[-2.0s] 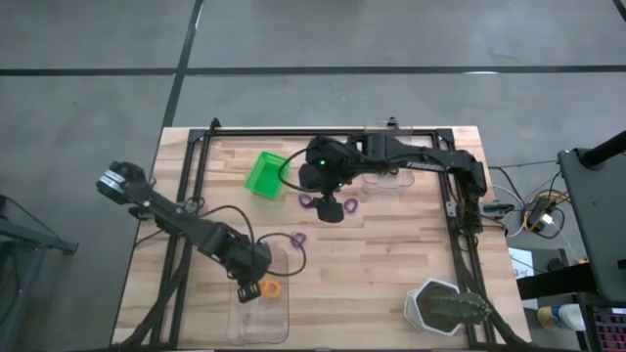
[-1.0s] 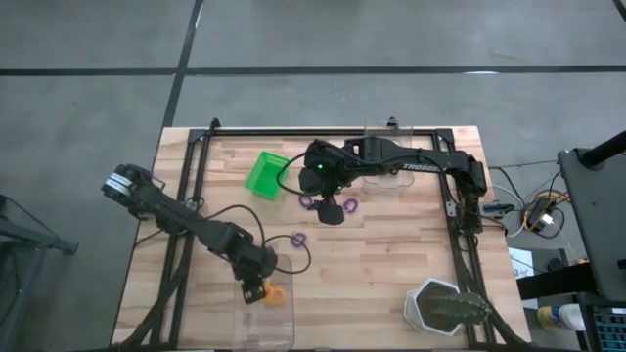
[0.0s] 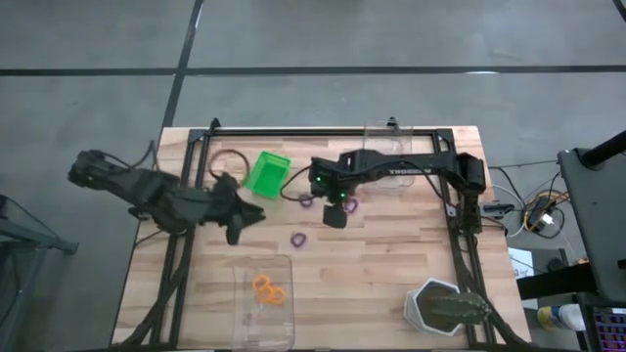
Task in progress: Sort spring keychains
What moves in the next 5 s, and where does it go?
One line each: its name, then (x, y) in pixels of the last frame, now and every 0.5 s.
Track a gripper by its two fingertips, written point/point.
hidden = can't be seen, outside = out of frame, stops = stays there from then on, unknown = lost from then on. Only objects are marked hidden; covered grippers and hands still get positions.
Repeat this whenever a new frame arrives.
purple spring keychain: (350, 205) (350, 205) (350, 205) (350, 205) hidden hidden (288, 194) (285, 191) (281, 189) (277, 186) (276, 184)
robot's left gripper: (264, 213)/(267, 219) (254, 184)/(255, 191) (252, 181)/(253, 187) (253, 181)/(255, 188) (253, 178)/(254, 185) (252, 176)/(254, 185) (249, 170)/(252, 179) (248, 166)/(251, 175) (250, 166)/(253, 175) (257, 167)/(259, 176) (268, 176)/(270, 185)
robot's right gripper: (326, 216)/(328, 203) (340, 215)/(346, 205) (344, 215)/(349, 205) (347, 218)/(351, 210) (337, 215)/(337, 214) (309, 204)/(309, 204) (293, 204)/(293, 204) (290, 199)/(290, 199) (286, 199)/(286, 199) (283, 197)/(283, 197) (280, 193)/(280, 193)

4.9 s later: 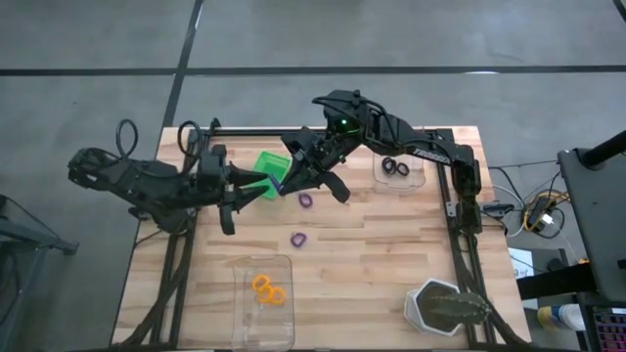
purple spring keychain: (276, 184) (278, 187) (277, 188) (277, 187) (277, 186) (277, 184) (276, 184) (270, 177) (264, 168) (260, 161) (257, 158)
robot's left gripper: (267, 175)/(269, 185) (272, 174)/(275, 184) (273, 173)/(276, 182) (274, 171)/(277, 181) (275, 175)/(276, 176) (275, 175)/(275, 175) (274, 175)/(274, 175) (264, 171)/(264, 171) (256, 168)/(256, 168) (250, 159)/(250, 159) (252, 158)/(252, 158)
robot's right gripper: (280, 193)/(280, 193) (281, 196)/(281, 196) (281, 197)/(281, 197) (281, 198)/(281, 198) (280, 198)/(280, 198) (280, 198)/(280, 198) (277, 195)/(273, 188) (280, 192)/(273, 179) (285, 181)/(282, 168) (288, 185)/(285, 173) (288, 187)/(286, 175)

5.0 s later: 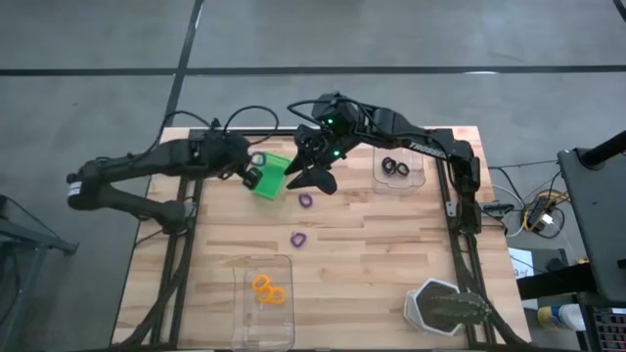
purple spring keychain: (257, 158) (263, 161) hidden hidden (265, 179) stops
robot's left gripper: (252, 158)/(252, 158) (261, 163)/(261, 163) (264, 175)/(264, 175) (266, 173)/(269, 175) (263, 167)/(269, 171) (260, 148)/(266, 151) (254, 139)/(260, 142) stops
robot's right gripper: (288, 187)/(286, 175) (289, 195)/(287, 183) (289, 197)/(287, 185) (289, 198)/(286, 186) (299, 205)/(298, 194) (300, 212)/(302, 201) (305, 199)/(311, 189) (309, 209)/(311, 198) (308, 213)/(307, 201) (309, 212)/(309, 206) (303, 206)/(303, 206)

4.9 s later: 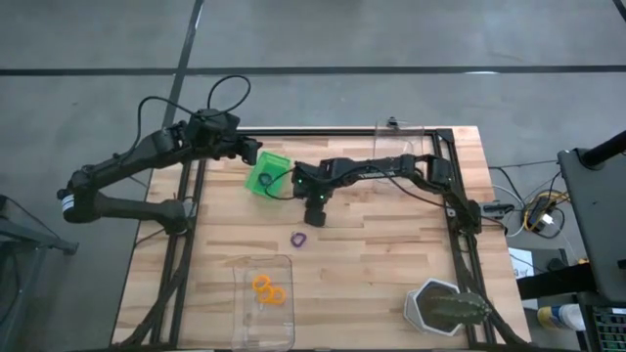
purple spring keychain: hidden hidden (284, 164) (282, 134) (279, 135) (276, 136) (273, 135) (270, 135) (267, 139) (265, 145) (264, 154)
robot's left gripper: (256, 140)/(262, 142) (256, 139)/(262, 142) (259, 126)/(263, 132) (257, 114)/(259, 122) (267, 124)/(268, 133) (275, 130)/(276, 138) (278, 129)/(279, 138) (276, 132)/(276, 133) (270, 126)/(270, 126) (267, 132)/(267, 132) (265, 145)/(265, 145)
robot's right gripper: (309, 209)/(309, 209) (292, 193)/(292, 193) (282, 171)/(282, 171) (281, 142)/(281, 142) (277, 142)/(277, 142) (275, 142)/(275, 142) (274, 144)/(274, 144) (275, 146)/(275, 146) (272, 143)/(273, 135) (272, 137)/(276, 121) (275, 140)/(279, 124)

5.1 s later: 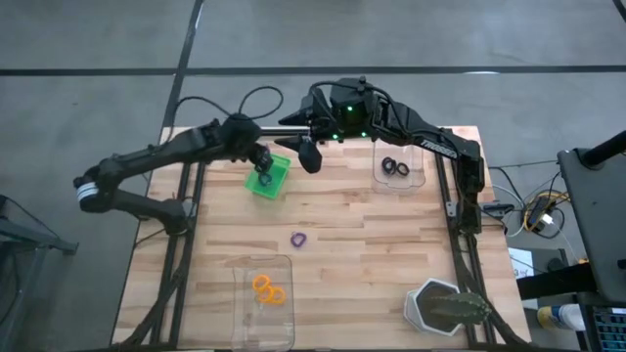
purple spring keychain: (264, 156) hidden hidden hidden (271, 179) stops
robot's left gripper: (266, 147)/(266, 147) (268, 161)/(268, 161) (266, 171)/(267, 171) (267, 159)/(275, 164) (265, 126)/(273, 131) (246, 108)/(253, 112) (241, 106)/(248, 110) stops
robot's right gripper: (276, 141)/(279, 124) (278, 144)/(281, 127) (278, 147)/(281, 130) (283, 155)/(285, 139) (290, 176)/(296, 164) (298, 197)/(304, 187) (301, 220)/(307, 209) (302, 235)/(307, 224) (303, 238)/(307, 228) (308, 233)/(308, 233) (298, 221)/(298, 221)

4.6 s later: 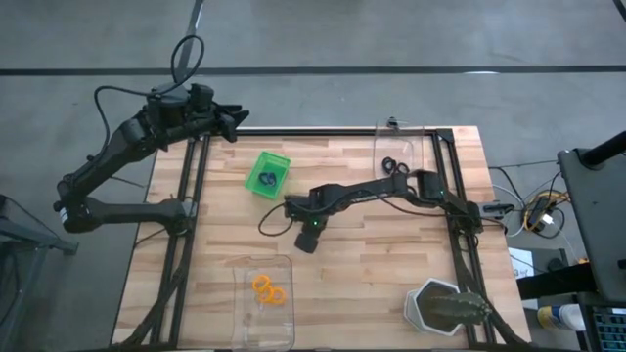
purple spring keychain: hidden hidden (282, 138) (285, 124) (289, 107) (288, 107) (286, 108) (284, 111) (278, 120) (267, 144) (264, 164)
robot's left gripper: (241, 106)/(248, 110) (241, 106)/(248, 111) (238, 98)/(245, 106) (237, 95)/(242, 98) (265, 106)/(269, 109) (282, 110)/(287, 113) (278, 101)/(282, 104) (279, 107)/(279, 107) (272, 112)/(272, 112) (257, 132)/(257, 132) (256, 159)/(256, 159)
robot's right gripper: (309, 233)/(309, 233) (292, 216)/(292, 216) (274, 173)/(274, 173) (298, 116)/(298, 116) (298, 103)/(298, 103) (298, 103)/(298, 103) (295, 107)/(295, 107) (289, 111)/(289, 111) (277, 128)/(283, 120) (274, 134)/(286, 116) (274, 134)/(286, 117)

